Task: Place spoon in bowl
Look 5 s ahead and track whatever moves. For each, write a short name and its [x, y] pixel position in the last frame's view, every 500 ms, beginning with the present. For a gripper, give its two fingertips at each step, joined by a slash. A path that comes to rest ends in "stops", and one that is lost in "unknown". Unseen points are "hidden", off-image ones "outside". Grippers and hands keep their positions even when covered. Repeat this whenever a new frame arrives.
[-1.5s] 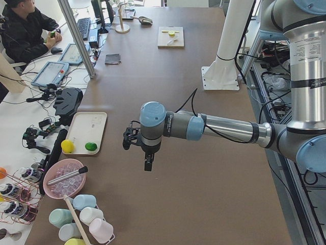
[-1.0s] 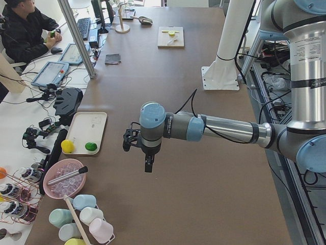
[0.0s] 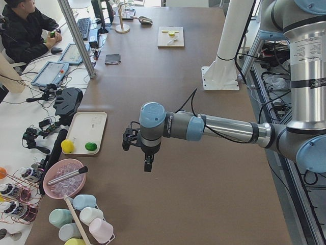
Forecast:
robot's left gripper: [148, 169]/[151, 151] [147, 166]/[150, 149] [146, 163]/[149, 145] [147, 163]/[150, 145] [135, 152]/[140, 135] [128, 134]/[132, 118] [137, 124]/[140, 110] [142, 121]/[145, 109] [147, 122]/[150, 110] [149, 122]/[151, 114] [149, 115]/[149, 114]
robot's right gripper: [165, 7]/[164, 3] [165, 7]/[164, 3] [165, 7]/[164, 3] [165, 7]/[164, 3] [162, 8]/[160, 5] [157, 11]/[155, 8] [157, 17]/[153, 14] [158, 20]/[154, 18] [160, 23]/[155, 21] [161, 24]/[156, 22] [163, 27]/[157, 25]

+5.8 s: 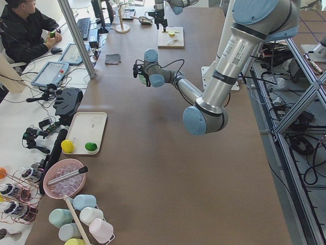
light green bowl: [148, 78] [152, 72] [154, 72] [155, 73] [155, 73] [155, 73] [155, 73] [155, 73] [155, 73] [155, 73] hidden
robot's left gripper: [148, 85]/[148, 85] [153, 78]/[153, 78] [154, 78]/[154, 77] [149, 76]/[149, 69] [144, 78]/[145, 68] [144, 78]/[145, 68] [143, 78]/[144, 68] [143, 78]/[144, 68] [143, 78]/[144, 68] [143, 78]/[143, 68] [134, 84]/[137, 74]
robot's right gripper: [164, 32]/[158, 30] [166, 35]/[160, 33] [167, 36]/[161, 34] [170, 38]/[163, 36] [173, 40]/[166, 38] [173, 41]/[167, 39] [173, 42]/[168, 40] [173, 43]/[168, 41] [172, 43]/[169, 42] [172, 40]/[171, 39] [167, 42]/[166, 41]

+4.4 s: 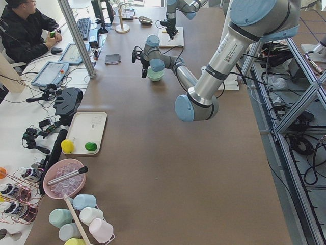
white spoon: [173, 38] [169, 40] [164, 45] [159, 54] [153, 63] [151, 69] [151, 71] [151, 73] stops
robot's left gripper: [143, 78]/[143, 68] [136, 82]/[139, 73] [122, 98]/[125, 88] [114, 113]/[118, 102] [111, 122]/[116, 112] [110, 125]/[116, 115] [110, 125]/[116, 115] [109, 128]/[115, 118] [108, 146]/[115, 133] [113, 170]/[122, 155] [125, 174]/[131, 156]
robot's right gripper: [172, 40]/[171, 40] [168, 41]/[167, 41] [159, 44]/[158, 44] [145, 54]/[145, 53] [145, 65]/[145, 64] [147, 71]/[147, 70] [146, 70]/[146, 67] [139, 48]/[138, 44] [140, 28]/[138, 24] [146, 17]/[144, 13] [154, 12]/[153, 7]

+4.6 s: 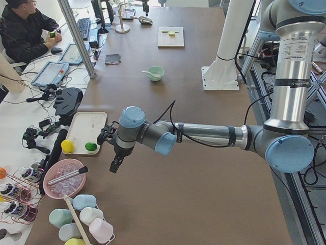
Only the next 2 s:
robot's left gripper: [115, 171]/[123, 155] [126, 174]/[132, 156] [127, 176]/[133, 158] [127, 178]/[133, 160] [127, 179]/[132, 161]
robot's right gripper: [147, 16]/[145, 12] [155, 11]/[154, 7] [159, 7]/[159, 3] stops

